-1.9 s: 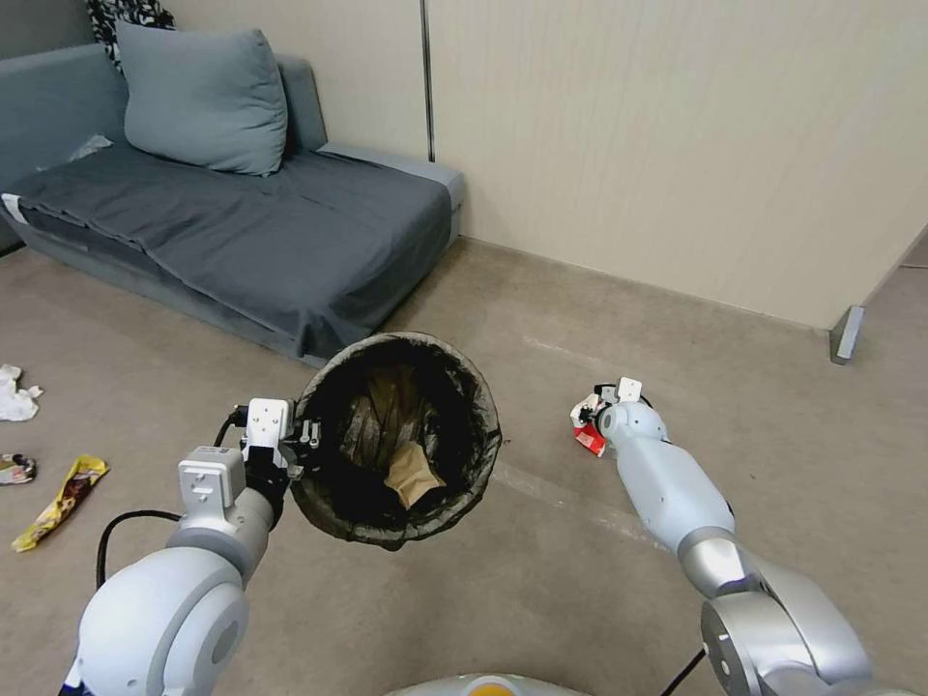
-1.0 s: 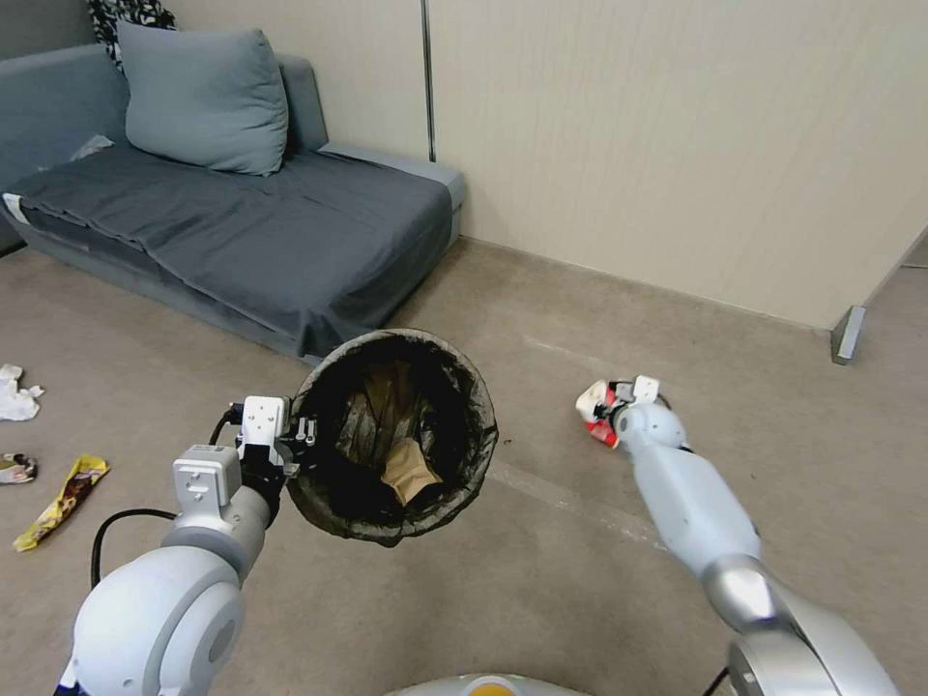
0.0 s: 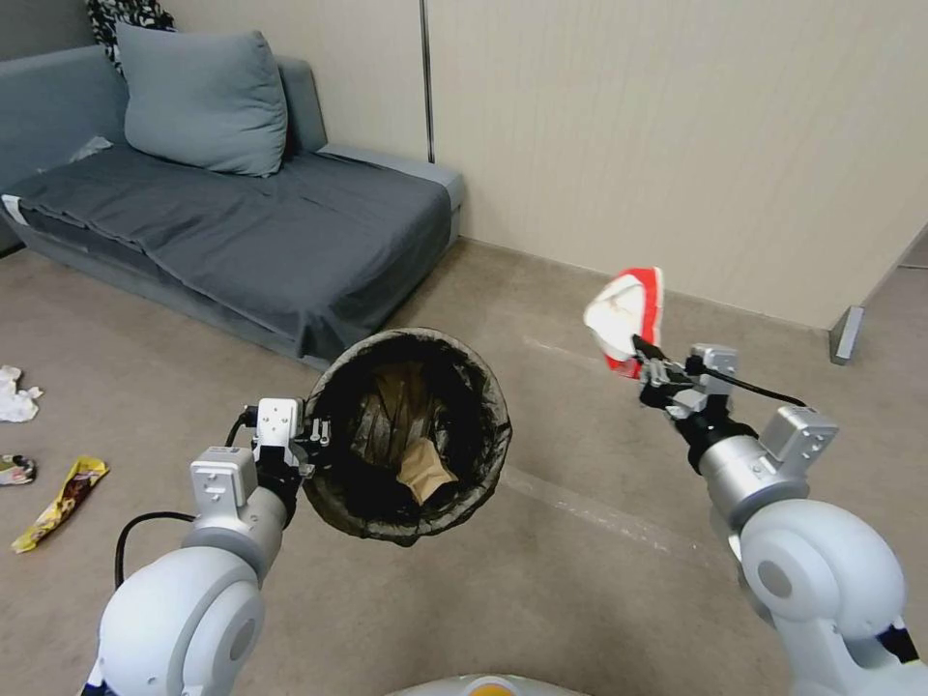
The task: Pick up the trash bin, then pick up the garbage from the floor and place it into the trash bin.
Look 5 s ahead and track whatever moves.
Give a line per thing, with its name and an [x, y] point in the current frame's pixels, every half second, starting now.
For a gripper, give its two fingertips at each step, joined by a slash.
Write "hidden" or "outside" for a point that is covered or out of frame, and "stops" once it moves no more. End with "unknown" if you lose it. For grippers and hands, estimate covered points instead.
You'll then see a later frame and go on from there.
trash bin with black liner: [407, 435] [409, 436] [408, 439] [409, 439] [409, 439] [409, 435] [400, 429] [394, 430] [389, 430] [383, 427] [380, 426]
flattened red and white paper cup: [626, 320] [514, 343] [449, 406] [435, 428] [396, 439] [393, 438] [385, 432] [376, 431] [372, 430] stops
yellow snack wrapper: [62, 502] [62, 502] [62, 502] [62, 502] [62, 502] [62, 502] [62, 502] [63, 501] [69, 499] [81, 490] [102, 476]
silver and brown snack wrapper: [4, 468] [4, 468] [4, 468] [4, 468] [4, 468] [4, 468] [4, 468] [5, 468] [7, 465] [16, 457] [36, 443]
robot's left gripper: [324, 398]/[324, 398] [326, 400]/[327, 400] [326, 400]/[326, 400] [327, 401]/[328, 401] [329, 402]/[329, 402] [328, 399]/[329, 399] [319, 394]/[320, 394] [313, 397]/[314, 397] [304, 395]/[304, 395] stops
robot's right gripper: [635, 337]/[635, 337] [518, 368]/[518, 368] [457, 444]/[457, 445] [452, 455]/[450, 456] [471, 418]/[441, 449] [552, 323]/[491, 357] [768, 311]/[682, 316] [807, 341]/[715, 336] [797, 344]/[707, 338] stops

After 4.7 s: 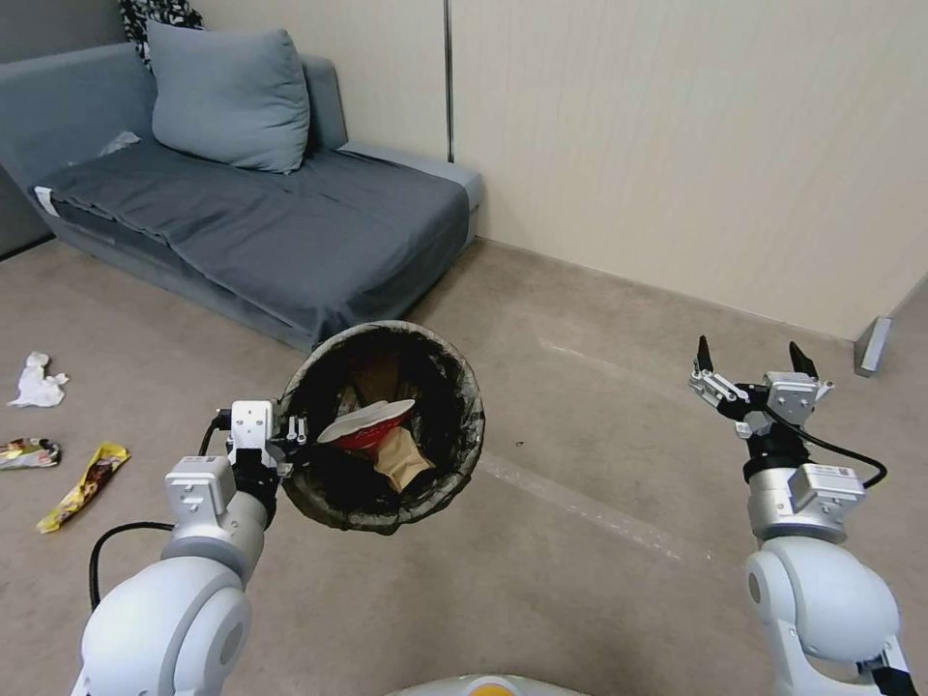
yellow snack wrapper: [86, 487] [112, 469] [139, 451] [207, 416] [276, 381] [340, 359] [400, 345] [455, 343] [510, 342] stops
silver and brown snack wrapper: [19, 454] [47, 435] [75, 416] [154, 378] [233, 341] [313, 317] [383, 302] [436, 299] [490, 296] stops

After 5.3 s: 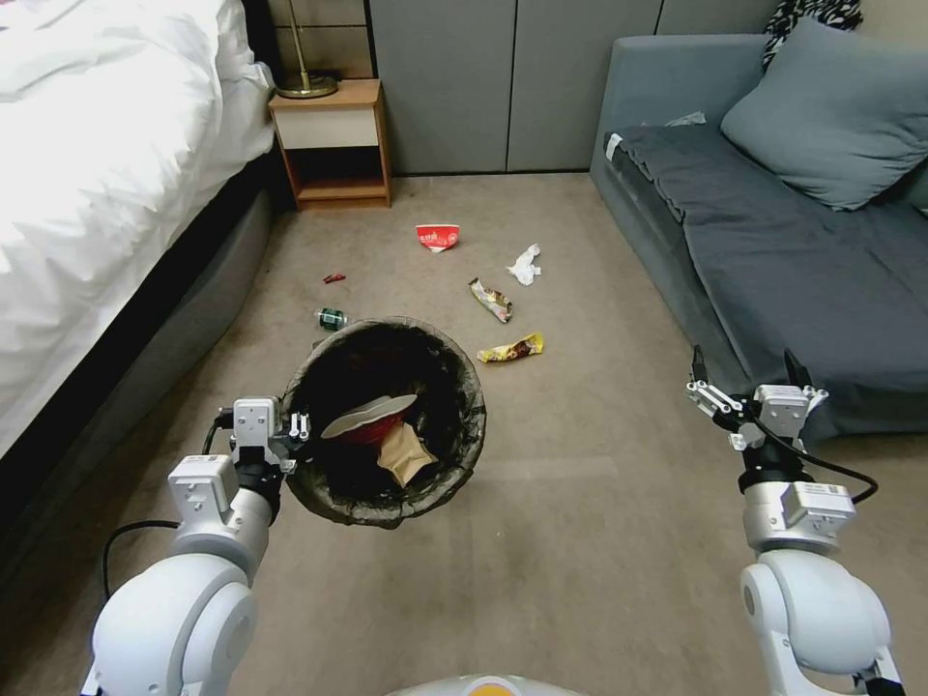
yellow snack wrapper: [512, 349] [513, 384] [516, 426] [522, 485] [528, 544] [531, 570] stops
silver and brown snack wrapper: [492, 300] [492, 328] [493, 358] [498, 400] [503, 443] [505, 462] stops
robot's right gripper: [787, 352]/[699, 349] [789, 355]/[701, 351] [789, 355]/[702, 351] [792, 356]/[704, 351] [799, 358]/[710, 352] [809, 356]/[718, 347] [730, 375]/[659, 372] [622, 436]/[572, 436] [565, 492]/[518, 487] [566, 533]/[517, 540] [591, 561]/[541, 575]

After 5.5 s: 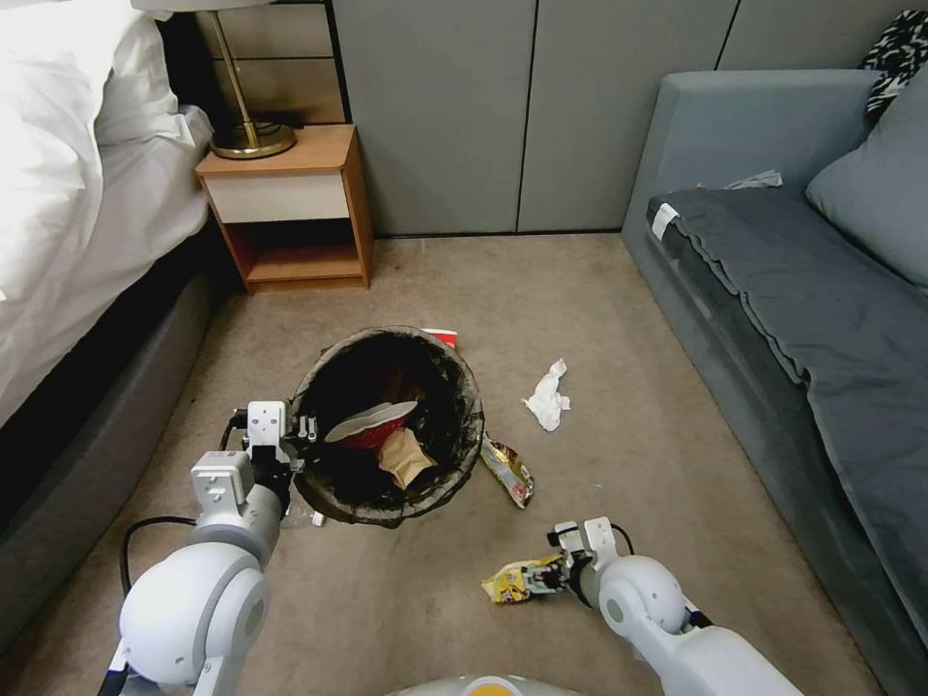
yellow snack wrapper: [532, 577] [532, 577] [532, 577] [532, 577] [532, 577] [533, 579] [534, 581] [535, 583] [547, 577] [584, 510] [582, 410]
robot's right gripper: [571, 558]/[522, 569] [531, 544]/[487, 521] [573, 551]/[529, 518] [590, 569]/[546, 531] [584, 583]/[540, 545] [585, 588]/[541, 550] [569, 578]/[547, 560] [561, 571]/[561, 571] [568, 567]/[568, 567] [616, 487]/[616, 487] [634, 341]/[633, 341]

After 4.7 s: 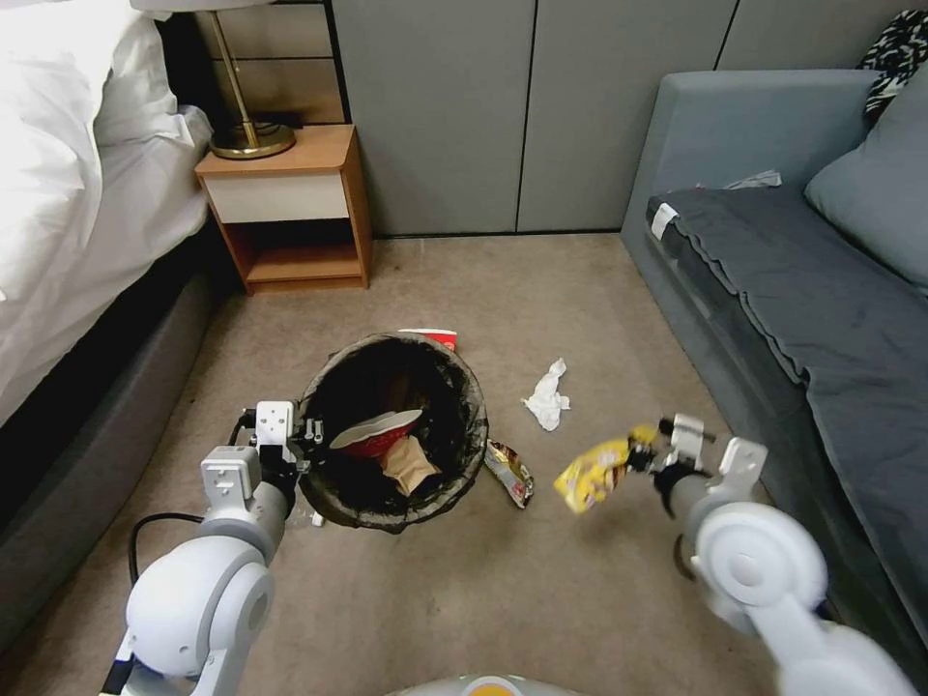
yellow snack wrapper: [605, 467] [567, 373] [528, 310] [474, 378] [435, 406] [415, 403] [405, 398] [386, 425] [383, 423] stops
robot's right gripper: [630, 446]/[629, 446] [618, 292]/[618, 292] [537, 257]/[537, 258] [479, 327]/[478, 327] [424, 368]/[424, 369] [407, 362]/[407, 362] [416, 336]/[387, 361] [427, 343]/[369, 387] [522, 277]/[457, 310] [749, 262]/[664, 270] [741, 361]/[664, 361]

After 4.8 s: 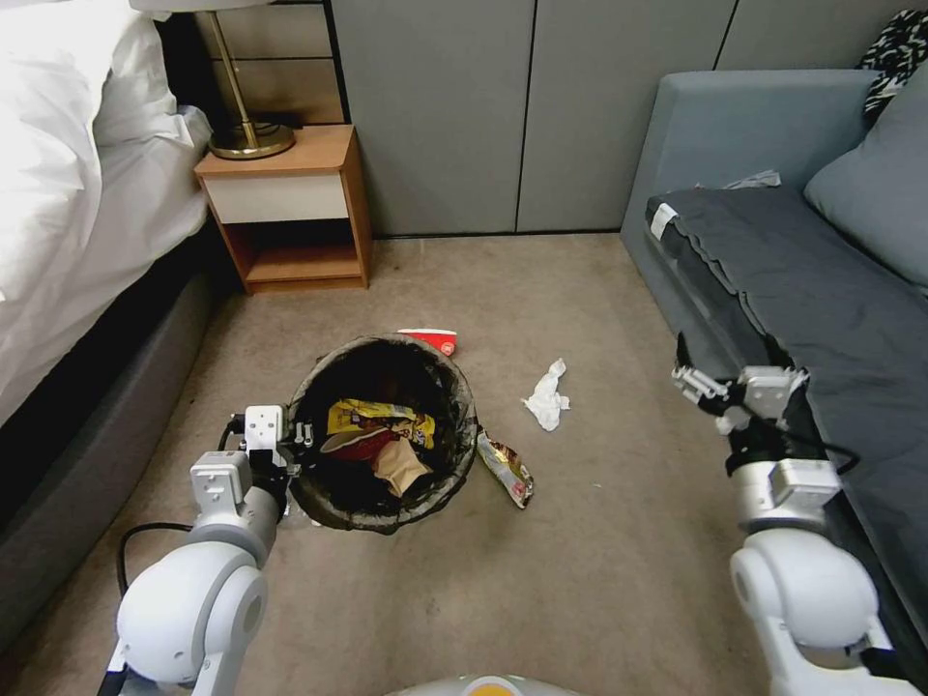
silver and brown snack wrapper: [505, 467] [505, 467] [505, 467] [505, 467] [505, 467] [505, 467] [504, 467] [503, 468] [521, 415] [574, 344] [468, 315]
robot's right gripper: [766, 338]/[682, 338] [682, 370]/[617, 373] [596, 391]/[546, 395] [568, 438]/[521, 444] [550, 457]/[505, 469] [543, 468]/[504, 479] [527, 471]/[510, 475] [517, 474]/[517, 474] [535, 426]/[535, 426] [592, 359]/[592, 359] [485, 337]/[485, 337]

